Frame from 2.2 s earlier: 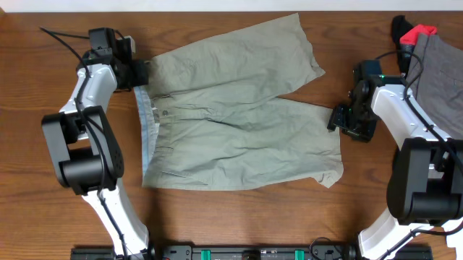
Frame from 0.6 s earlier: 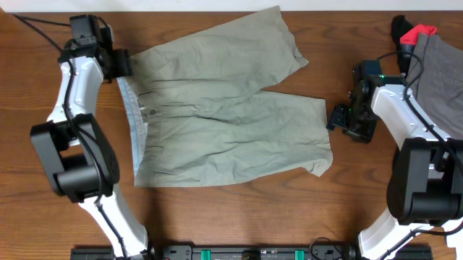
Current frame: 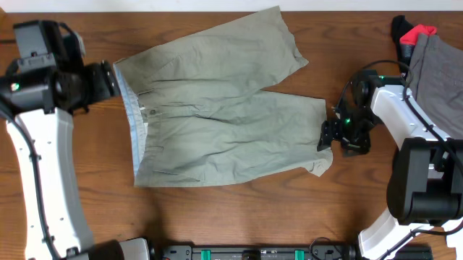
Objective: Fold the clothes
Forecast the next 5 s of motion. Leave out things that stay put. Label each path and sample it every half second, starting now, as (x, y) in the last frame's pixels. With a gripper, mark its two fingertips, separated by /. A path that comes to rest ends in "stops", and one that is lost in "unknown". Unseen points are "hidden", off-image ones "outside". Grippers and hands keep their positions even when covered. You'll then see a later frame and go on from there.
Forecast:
khaki green shorts: (218, 108) (218, 108) (221, 107) (227, 108) (234, 110) (234, 111) (234, 115) stops
robot's left gripper: (81, 95)/(115, 84) (103, 139)/(132, 127) (119, 161)/(145, 149) (129, 163)/(153, 150) (171, 195)/(188, 184) (176, 204)/(190, 192) (172, 198)/(172, 198) (157, 194)/(158, 193) (157, 193)/(157, 193) (157, 194)/(158, 194) (162, 191)/(163, 191)
robot's right gripper: (319, 149)/(341, 155) (312, 169)/(326, 173) (315, 157)/(318, 158) (344, 137)/(345, 137) (347, 137)/(348, 138) (347, 137)/(349, 138) (344, 138)/(355, 140) (330, 172)/(341, 175) (319, 179)/(329, 184) (332, 180)/(334, 181) (340, 152)/(340, 152)

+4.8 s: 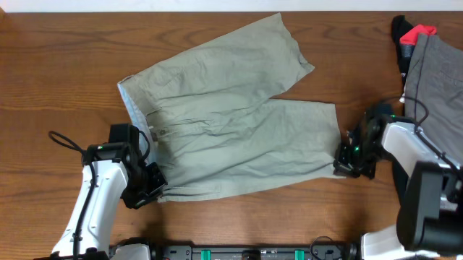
khaki green shorts: (231, 118) (231, 117) (231, 116) (231, 116) (232, 115) (243, 127) (244, 128) (238, 123) (229, 119) (220, 118) (214, 120)
robot's left gripper: (160, 196)/(161, 195) (162, 186)/(163, 185) (162, 186)/(163, 185) (162, 186)/(163, 185) (165, 189)/(166, 189) (166, 207)/(167, 207) (163, 177)/(164, 177) (151, 168)/(152, 167) (138, 154)/(139, 154) (127, 156)/(129, 155) (115, 161)/(129, 149)
robot's right gripper: (336, 171)/(336, 171) (340, 154)/(341, 154) (332, 169)/(351, 179) (335, 171)/(345, 179) (351, 159)/(351, 159) (394, 141)/(394, 141) (357, 73)/(357, 73) (305, 44)/(305, 44) (292, 41)/(292, 41) (276, 41)/(276, 41) (269, 42)/(283, 45)

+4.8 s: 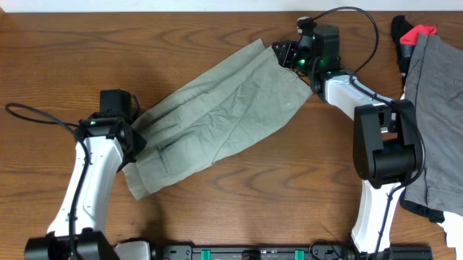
khaki green shorts: (215, 120) (213, 120) (214, 121) (216, 123) (222, 129) (229, 135) stops
robot's left gripper: (117, 160)/(130, 149) (120, 138)/(125, 134) (157, 138)/(160, 138) (146, 139)/(161, 134) (144, 134)/(161, 128) (203, 108)/(209, 109) (230, 113)/(235, 115) (194, 92)/(200, 93) (216, 75)/(223, 77) (263, 115)/(268, 118) (255, 101)/(261, 105)
robot's right gripper: (272, 44)/(279, 45) (288, 58)/(294, 61) (274, 92)/(281, 94) (299, 110)/(302, 111) (318, 129)/(324, 131) (305, 110)/(308, 110) (291, 140)/(292, 140) (291, 150)/(292, 150) (300, 142)/(303, 143) (306, 122)/(308, 123) (302, 144)/(302, 144)

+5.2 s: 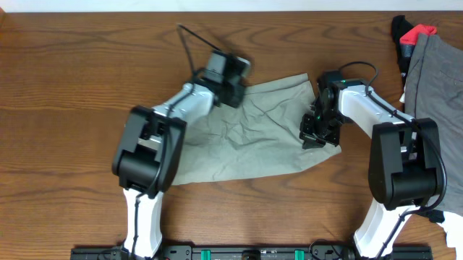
khaki green shorts: (233, 135) (237, 136) (237, 136) (236, 137) (237, 141) (237, 141) (237, 141) (237, 141) (241, 140) (195, 135) (188, 135)
robot's left gripper: (233, 89)/(240, 92) (198, 77)/(206, 79) (190, 118)/(197, 119) (181, 126)/(189, 127) (142, 113)/(154, 111) (129, 126)/(146, 119) (120, 159)/(141, 144) (138, 171)/(156, 157) (157, 159)/(158, 158) (124, 127)/(124, 127) (161, 105)/(162, 104)
robot's right gripper: (305, 148)/(305, 148) (302, 142)/(304, 143) (249, 128)/(252, 127) (228, 163)/(229, 163) (240, 171)/(242, 170) (236, 141)/(250, 139) (293, 128)/(311, 129) (301, 127)/(318, 128) (301, 127)/(316, 128) (311, 122)/(326, 123) (325, 117)/(342, 120)

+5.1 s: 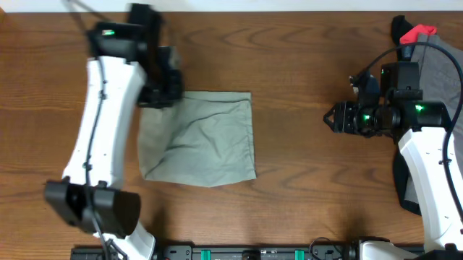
khaki green shorts: (191, 135) (209, 136) (213, 139) (211, 140) (211, 140) (211, 140) (216, 144) stops
robot's left gripper: (175, 104)/(176, 104) (222, 121)/(223, 121) (232, 136)/(244, 138) (202, 129)/(217, 131) (179, 120)/(187, 119) (181, 150)/(188, 148) (176, 155)/(185, 153) (171, 142)/(182, 139) (172, 147)/(183, 144) (173, 132)/(179, 131) (214, 137)/(215, 137)
robot's right gripper: (325, 118)/(342, 121) (325, 121)/(341, 124) (324, 121)/(342, 124) (325, 122)/(343, 125) (263, 117)/(272, 113) (238, 161)/(242, 161) (265, 163)/(268, 163) (231, 158)/(234, 156) (260, 183)/(261, 183) (269, 147)/(274, 145) (315, 126)/(315, 126)

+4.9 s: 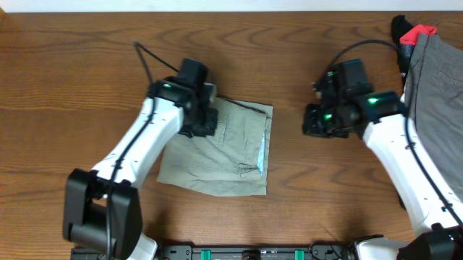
khaki green shorts: (216, 144) (217, 144) (183, 117) (127, 112) (117, 113) (119, 121) stops
robot's left gripper: (210, 132)/(211, 132) (213, 150)/(214, 150) (172, 121)/(173, 121) (112, 117)/(113, 117) (107, 121)/(107, 121) (96, 111)/(115, 107) (135, 129)/(137, 129) (149, 163)/(150, 162) (121, 124)/(127, 122) (97, 142)/(123, 136) (95, 153)/(139, 142)
robot's right gripper: (306, 126)/(306, 126) (323, 124)/(323, 124) (323, 120)/(323, 120) (322, 118)/(322, 118) (322, 118)/(322, 118) (327, 115)/(327, 115) (327, 119)/(328, 119) (328, 124)/(329, 124) (328, 121)/(330, 121) (350, 146)/(381, 135) (347, 163)/(395, 148)

